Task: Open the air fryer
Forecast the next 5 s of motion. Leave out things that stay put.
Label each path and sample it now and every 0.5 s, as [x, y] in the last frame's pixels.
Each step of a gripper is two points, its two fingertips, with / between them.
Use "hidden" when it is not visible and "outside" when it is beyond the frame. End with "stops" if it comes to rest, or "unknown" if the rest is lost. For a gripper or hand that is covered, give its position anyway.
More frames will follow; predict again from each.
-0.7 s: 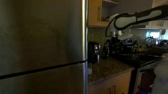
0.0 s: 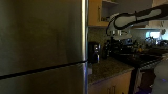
robot gripper: [112, 54]/[120, 54] [112, 54]/[121, 54] [113, 54]/[122, 54] [115, 49]/[123, 48] [118, 45]/[125, 43] [120, 40]/[127, 38] [116, 42]/[123, 41] [108, 50]/[114, 48] [104, 54]/[109, 53] [100, 57]/[105, 56] [97, 58]/[102, 57]

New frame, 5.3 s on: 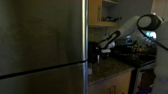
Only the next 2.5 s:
black air fryer basket: [95, 57] [95, 57] [95, 57] [95, 58] [96, 59] [97, 60]
robot gripper: [96, 57]/[101, 56] [96, 56]/[100, 56] [96, 56]/[100, 55] [97, 57]/[101, 56] [98, 58]/[102, 57] [100, 59]/[102, 58]

